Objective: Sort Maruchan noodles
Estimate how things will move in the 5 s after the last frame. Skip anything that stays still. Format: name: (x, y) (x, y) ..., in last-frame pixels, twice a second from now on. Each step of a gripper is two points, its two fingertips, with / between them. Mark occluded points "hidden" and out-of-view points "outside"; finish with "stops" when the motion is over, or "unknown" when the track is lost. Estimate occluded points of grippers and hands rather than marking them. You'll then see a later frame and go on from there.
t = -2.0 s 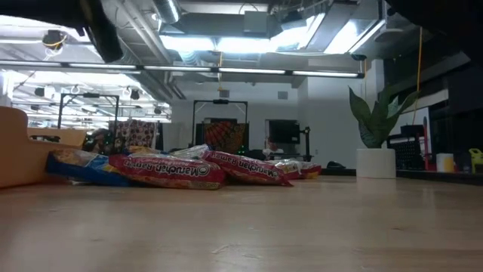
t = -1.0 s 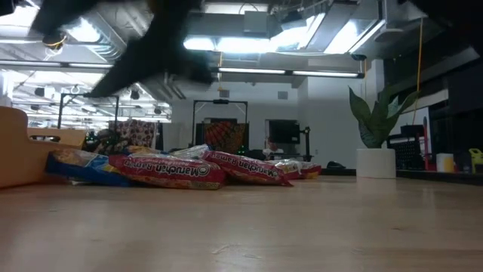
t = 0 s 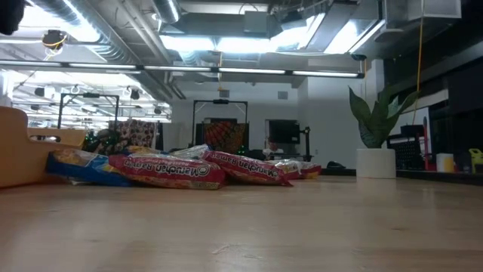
robot's left gripper: outside outside outside (90, 4)/outside outside (153, 20)/(157, 12) (178, 73)/(182, 67) (180, 104)/(184, 98) (176, 126)/(181, 121) (175, 121)/(181, 116) (168, 124)/(174, 118)
robot's right gripper: outside outside outside (191, 22)/(207, 34) (173, 72)/(187, 84) (210, 92)/(221, 101) (210, 111)/(222, 118) (207, 128)/(221, 136) (203, 129)/(220, 140) (201, 118)/(215, 130) (208, 132)/(221, 142)

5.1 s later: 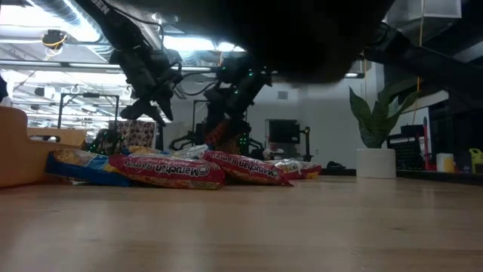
robot's left gripper: (167, 125)/(173, 120) (163, 129)/(169, 124) (159, 147)/(165, 144) (159, 148)/(165, 145) (161, 146)/(167, 142) (153, 128)/(154, 127) (195, 115)/(195, 115) (211, 94)/(213, 91) (211, 132)/(222, 127) (181, 145)/(194, 144) (192, 154)/(204, 150)
robot's right gripper: (204, 137)/(217, 146) (191, 142)/(204, 154) (190, 152)/(201, 160) (188, 151)/(194, 155) (194, 150)/(194, 150) (203, 116)/(203, 116) (247, 79)/(247, 79) (269, 81)/(271, 83) (269, 79)/(273, 85) stops

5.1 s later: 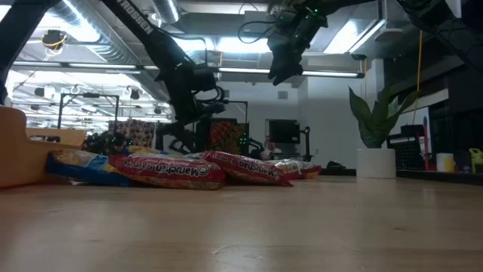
red Maruchan ramen packet: (246, 168) (246, 168) (246, 168) (246, 168) (246, 168) (246, 168) (249, 168) (255, 169) (259, 170) stops
blue and yellow noodle packet: (90, 168) (90, 168) (90, 168) (90, 168) (90, 168) (90, 168) (87, 168) (80, 168) (75, 168) stops
blue and yellow noodle packet: (152, 159) (152, 159) (152, 159) (152, 159) (152, 159) (152, 159) (150, 157) (149, 157) (146, 156) stops
robot's left gripper: (196, 152)/(209, 147) (207, 114)/(217, 105) (234, 135)/(244, 125) (209, 155)/(221, 151) (189, 137)/(202, 136) (163, 145)/(177, 146) (165, 168)/(180, 167) (165, 177)/(180, 174) (165, 177)/(180, 174) (175, 148)/(182, 145) (185, 159)/(185, 159)
robot's right gripper: (269, 80)/(273, 86) (269, 80)/(274, 86) (270, 80)/(275, 86) (271, 81)/(276, 87) (266, 86)/(271, 93) (269, 99)/(273, 106) (268, 97)/(273, 105) (244, 128)/(253, 140) (220, 124)/(230, 137) (220, 124)/(229, 137) (219, 117)/(227, 133)

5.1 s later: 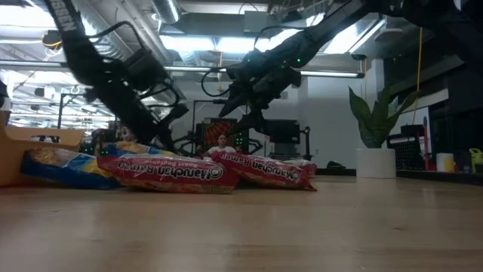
blue and yellow noodle packet: (71, 168) (71, 168) (71, 168) (70, 168) (69, 168) (69, 168) (69, 168) (66, 168) (65, 168) (63, 169) (61, 169)
blue and white noodle packet: (186, 164) (189, 162) (191, 154) (191, 154) (191, 154) (191, 154) (190, 154) (190, 153) (192, 150) (195, 121) (199, 93)
robot's left gripper: (182, 161)/(182, 161) (166, 173)/(166, 173) (158, 180)/(158, 180) (158, 181)/(158, 181) (158, 180)/(158, 180) (158, 181)/(158, 181) (158, 181)/(158, 181) (159, 181)/(159, 181) (161, 180)/(161, 180) (174, 142)/(174, 142) (172, 87)/(172, 87)
robot's right gripper: (219, 117)/(228, 133) (207, 120)/(215, 136) (206, 121)/(215, 138) (210, 123)/(220, 135) (203, 125)/(220, 143) (195, 135)/(216, 151) (188, 136)/(210, 152) (173, 153)/(196, 173) (178, 153)/(185, 160) (182, 128)/(187, 135) (191, 86)/(196, 92)

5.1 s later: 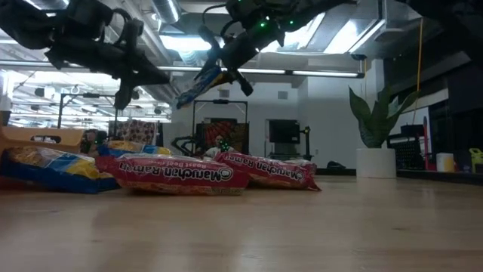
blue and white noodle packet: (200, 87) (156, 65) (107, 48) (51, 62) (55, 94) (54, 108) (52, 123) (51, 128) stops
robot's left gripper: (170, 81)/(171, 80) (168, 24)/(167, 14) outside outside outside outside outside (177, 48)/(179, 38) (200, 100)/(203, 93) (238, 115)/(238, 115) (231, 154)/(231, 154)
robot's right gripper: (194, 81)/(199, 87) (164, 74)/(170, 81) (114, 40)/(120, 49) (59, 61)/(67, 70) (49, 87)/(58, 93) (36, 66)/(65, 86) (80, 100)/(104, 113) (209, 105)/(220, 107) (248, 123)/(261, 126) (260, 132)/(272, 141) (261, 125)/(271, 137)

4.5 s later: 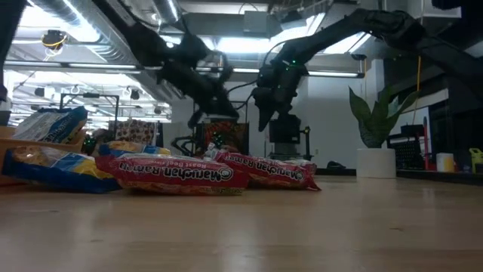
blue and white noodle packet: hidden hidden hidden hidden hidden hidden hidden hidden hidden (245, 149) (237, 127)
robot's left gripper: (238, 115)/(238, 115) (231, 154)/(231, 154) (224, 168)/(224, 168) (218, 174)/(218, 174) (226, 147)/(226, 147) (227, 164)/(227, 164) (220, 172)/(220, 172) (217, 173)/(217, 173) (218, 174)/(218, 174) (222, 171)/(222, 171) (218, 122)/(218, 122)
robot's right gripper: (260, 132)/(272, 141) (261, 125)/(271, 137) (254, 131)/(265, 146) (252, 147)/(263, 160) (251, 140)/(261, 154) (251, 141)/(262, 155) (255, 147)/(267, 159) (248, 156)/(262, 169) (237, 157)/(249, 169) (238, 158)/(242, 163) (244, 134)/(248, 138)

